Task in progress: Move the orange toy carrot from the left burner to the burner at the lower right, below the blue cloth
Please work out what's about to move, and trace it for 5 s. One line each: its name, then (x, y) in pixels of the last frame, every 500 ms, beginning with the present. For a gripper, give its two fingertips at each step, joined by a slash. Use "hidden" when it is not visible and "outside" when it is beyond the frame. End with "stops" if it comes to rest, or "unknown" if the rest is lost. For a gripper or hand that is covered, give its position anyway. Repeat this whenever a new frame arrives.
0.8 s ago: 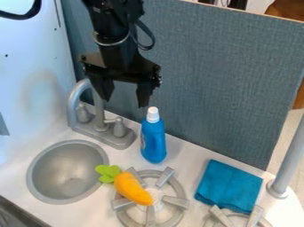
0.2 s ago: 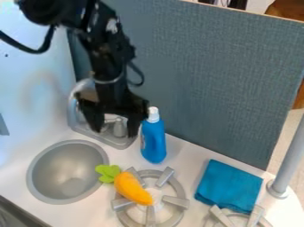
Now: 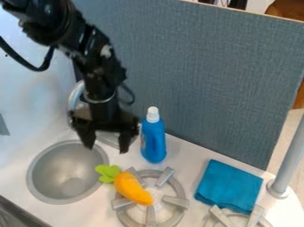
orange toy carrot with green leaves: (126, 185) (126, 185) (126, 185) (126, 185) (126, 185) (138, 190) (174, 203) (209, 216) (238, 223) (254, 223) (257, 218)
black robot gripper: (89, 148)/(123, 153) (85, 172)/(119, 171) (86, 186)/(119, 179) (98, 189)/(129, 178) (117, 191)/(145, 179) (127, 202)/(155, 188) outside outside outside outside outside

